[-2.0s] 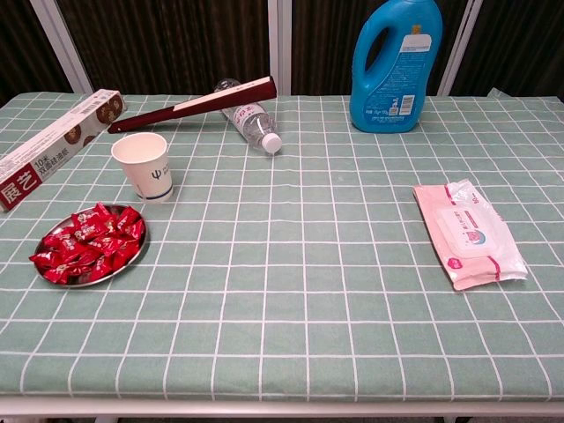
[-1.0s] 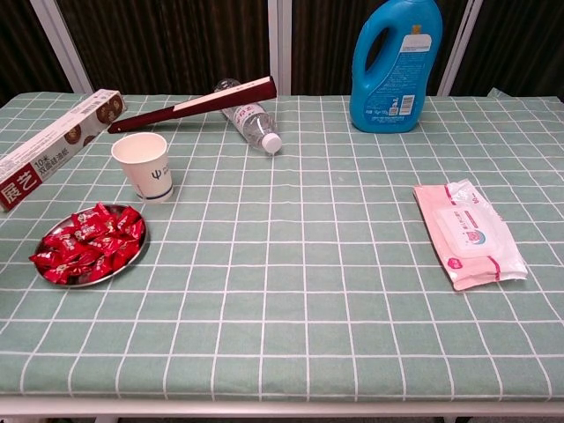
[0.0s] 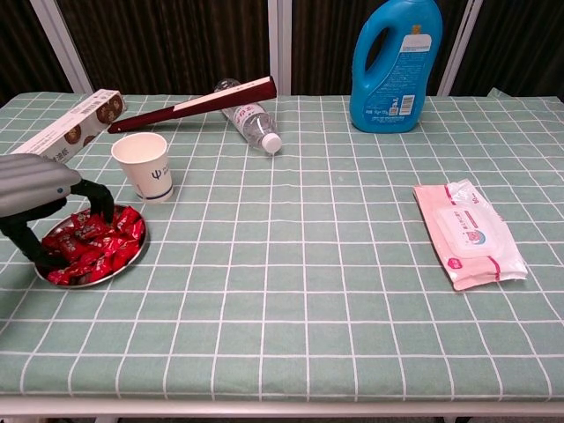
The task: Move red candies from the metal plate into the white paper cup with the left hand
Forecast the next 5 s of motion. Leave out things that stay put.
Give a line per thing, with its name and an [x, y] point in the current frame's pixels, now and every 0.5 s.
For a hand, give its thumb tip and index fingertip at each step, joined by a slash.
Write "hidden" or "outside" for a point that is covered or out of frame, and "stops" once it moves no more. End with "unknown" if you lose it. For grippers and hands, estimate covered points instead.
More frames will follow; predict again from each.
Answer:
red wrapped candy: [91, 229] [72, 232] [77, 215] [123, 140] hidden hidden hidden hidden hidden hidden hidden
red wrapped candy: [53, 259] [48, 265] [19, 274] [19, 277] [18, 278] [18, 278] [18, 278] [20, 269] [24, 244] [81, 182] [144, 143]
red wrapped candy: [59, 240] [53, 238] [44, 247] [57, 244] [58, 244] [58, 244] [58, 244] [59, 243] [61, 241] stops
red wrapped candy: [72, 246] [65, 235] [71, 232] [76, 231] stops
left robot hand: [66, 263]/[108, 221] [78, 250]/[90, 235] [93, 227]/[96, 219] [146, 146]/[143, 139] [169, 142]/[166, 135] [91, 135]/[101, 119] [9, 260]/[41, 224] [5, 285]/[34, 255] [14, 252]/[24, 235] [74, 187]/[76, 175] [137, 146]/[142, 135]

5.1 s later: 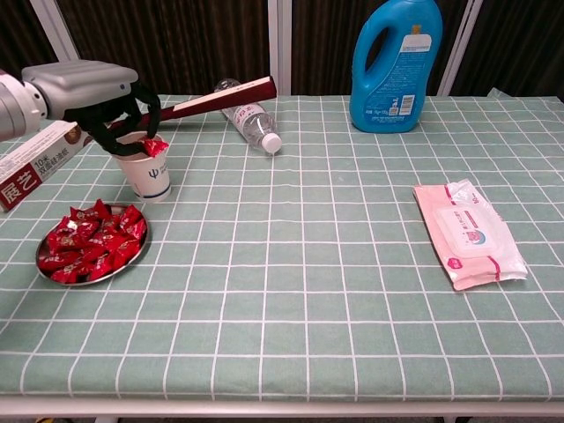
red wrapped candy: [107, 241] [107, 241] [107, 241] [103, 239] [95, 237] [88, 230] [108, 182] [139, 131] [148, 136] hidden hidden
red wrapped candy: [92, 251] [92, 251] [92, 249] [88, 246] [81, 242] [74, 230] [96, 182] [126, 129] [129, 131] hidden hidden
left robot hand: [144, 147]/[151, 137] [99, 149]/[121, 114] [87, 256]/[112, 231] [83, 255]/[104, 230] [86, 252]/[100, 226] [92, 244]/[99, 221] [109, 193]/[119, 176] [139, 142]/[149, 125] [143, 144]/[163, 125] [135, 142]/[166, 108] [125, 136]/[160, 88]

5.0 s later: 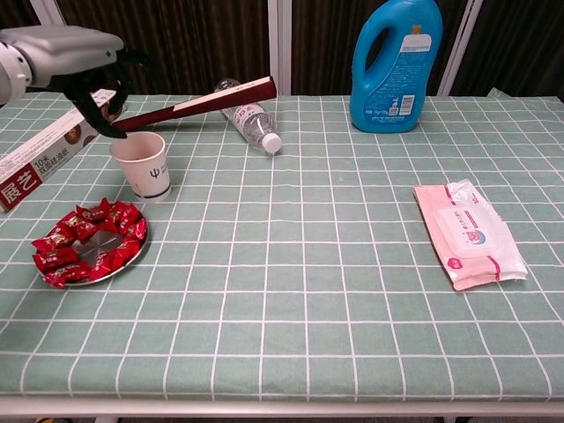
red wrapped candy: [53, 242] [53, 242] [53, 242] [58, 242] [66, 242] [66, 240] [64, 237] [63, 238] [65, 238] [87, 189] [128, 143]
left robot hand: [125, 136]/[160, 88] [20, 196]/[52, 157] [27, 250]/[58, 217] [48, 253]/[78, 221] [56, 251]/[88, 223] [54, 244]/[87, 225] [63, 245]/[97, 227] [54, 243]/[87, 227] [55, 243]/[78, 231] [77, 195]/[95, 183] [123, 149]/[137, 140]

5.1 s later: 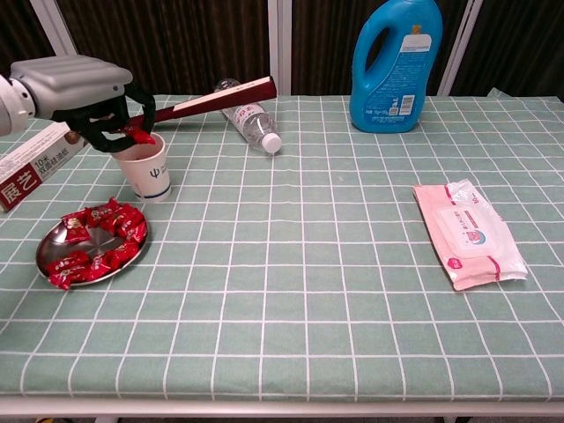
red wrapped candy: [76, 227] [76, 227] [76, 227] [73, 231] [87, 182] [121, 149] [152, 149] stops
red wrapped candy: [137, 232] [137, 232] [137, 232] [136, 233] [135, 234] [135, 234] [135, 234] [135, 234] [133, 235] [127, 238] [119, 241]
left robot hand: [133, 141]/[146, 132] [85, 168]/[110, 144] [60, 214]/[87, 192] [62, 237]/[81, 221] [79, 190]/[90, 175] [102, 149]/[122, 125] [105, 141]/[135, 108] [93, 204]/[121, 180] [110, 247]/[140, 224] [112, 251]/[139, 231] [108, 251]/[129, 233]

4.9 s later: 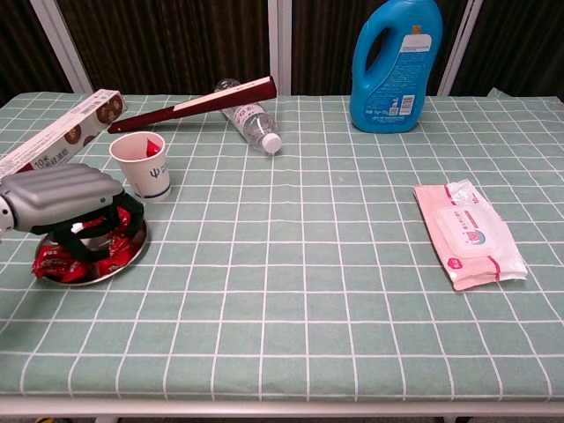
red wrapped candy: [120, 242] [116, 218] [129, 143] [144, 137] [150, 147] stops
red wrapped candy: [122, 222] [119, 223] [120, 225] [120, 225] [120, 225] [120, 229] [120, 235] [118, 236] [112, 238] [111, 234] [116, 207]
left robot hand: [108, 253]/[130, 235] [109, 229]/[125, 211] [128, 153]/[137, 138] [117, 137]/[133, 119] [97, 176]/[121, 154] [98, 235]/[126, 216] [98, 242]/[127, 224] [103, 244]/[130, 227] [102, 247]/[122, 232] [104, 244]/[118, 228] [109, 213]/[122, 199]

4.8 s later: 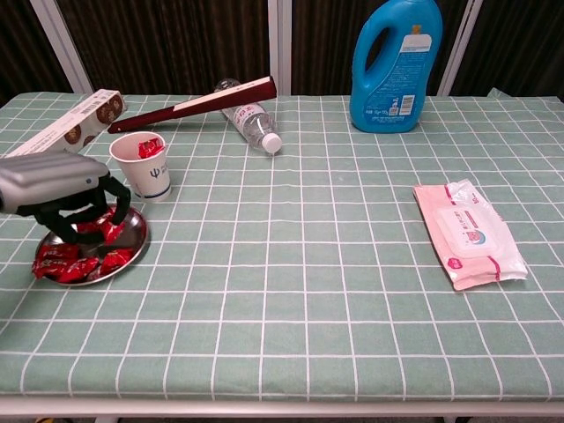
red wrapped candy: [110, 229] [126, 173] [136, 145] [138, 152] stops
red wrapped candy: [103, 220] [105, 221] [107, 222] [107, 222] [107, 222] [110, 224] [115, 230] [115, 235] [108, 227] [108, 124] [134, 138]
left robot hand: [102, 236]/[116, 222] [119, 179]/[130, 165] [124, 144]/[138, 128] [84, 156]/[107, 138] [52, 200]/[75, 181] [78, 236]/[103, 215] [92, 241]/[117, 220] [106, 244]/[118, 226] [99, 233]/[110, 218] [104, 132]/[113, 115] [125, 143]/[137, 130]

